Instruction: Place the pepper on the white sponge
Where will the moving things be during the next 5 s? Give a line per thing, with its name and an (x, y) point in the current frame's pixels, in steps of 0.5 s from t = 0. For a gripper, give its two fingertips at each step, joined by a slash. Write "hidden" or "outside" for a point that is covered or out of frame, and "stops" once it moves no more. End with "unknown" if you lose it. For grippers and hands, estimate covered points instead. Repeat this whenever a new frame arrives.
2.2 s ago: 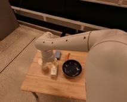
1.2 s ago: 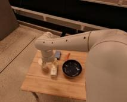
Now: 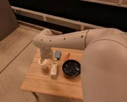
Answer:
robot's right gripper: (41, 64)/(53, 62) (42, 56)/(54, 55) (54, 55)/(65, 55) (55, 55)/(66, 56) (55, 53)/(66, 54) (63, 51)/(74, 51) (68, 54)/(78, 53) (64, 52)/(73, 51) (64, 50)/(73, 50) (64, 51)/(73, 50) (62, 49)/(71, 50)

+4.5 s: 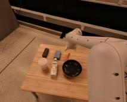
red chili pepper: (68, 56) (68, 56) (68, 56) (68, 56) (68, 56) (68, 56) (68, 55) (65, 52) (61, 51) (59, 53) (57, 52)
robot's right gripper: (64, 51)/(73, 50) (62, 49)/(71, 50) (63, 52)/(72, 53) (61, 53)/(70, 54) (62, 55)/(71, 56) (64, 56)/(68, 56) (66, 51)/(66, 51) (62, 46)/(63, 46) (57, 48)/(58, 48) (56, 49)/(56, 49) (54, 49)/(54, 49)

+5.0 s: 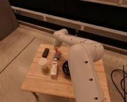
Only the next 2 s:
red chili pepper: (57, 52) (57, 52) (58, 54) stops
robot's right gripper: (54, 49)/(54, 49) (53, 50)/(54, 50) (55, 52)/(55, 52) (54, 52)/(56, 51) (51, 52)/(59, 51)

